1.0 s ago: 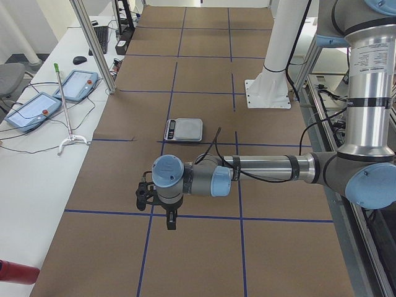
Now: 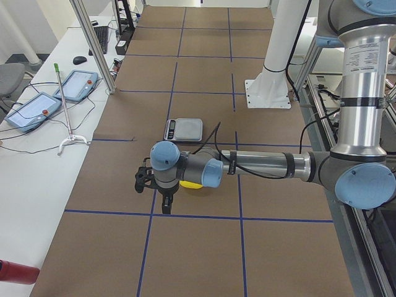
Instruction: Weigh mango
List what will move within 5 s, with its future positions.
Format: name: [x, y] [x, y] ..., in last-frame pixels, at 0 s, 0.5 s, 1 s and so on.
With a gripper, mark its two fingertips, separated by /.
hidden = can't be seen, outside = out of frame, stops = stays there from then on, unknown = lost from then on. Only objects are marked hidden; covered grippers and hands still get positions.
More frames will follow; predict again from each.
yellow mango: [193, 181] [193, 181] [193, 181] [193, 181] [193, 181] [193, 180] [193, 179] [192, 166] [189, 148] [187, 129] [187, 123]
black robot gripper: [166, 213]/[168, 202] [172, 194]/[173, 184] [178, 186]/[180, 176] [185, 189]/[185, 178] [190, 191]/[191, 180] [191, 189]/[191, 179] [191, 186]/[192, 178] [190, 173]/[190, 165] [188, 154]/[188, 147] [186, 135]/[186, 129] [186, 129]/[185, 123]

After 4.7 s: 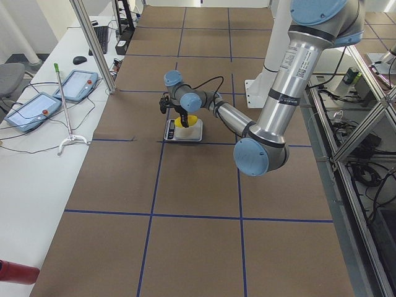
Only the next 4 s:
black robot gripper: [186, 127]/[185, 121] [186, 130]/[186, 124] [186, 133]/[186, 126] [179, 136]/[181, 129] [167, 143]/[170, 136] [158, 172]/[162, 166] [150, 206]/[156, 199] [152, 216]/[157, 207] [154, 222]/[158, 212]

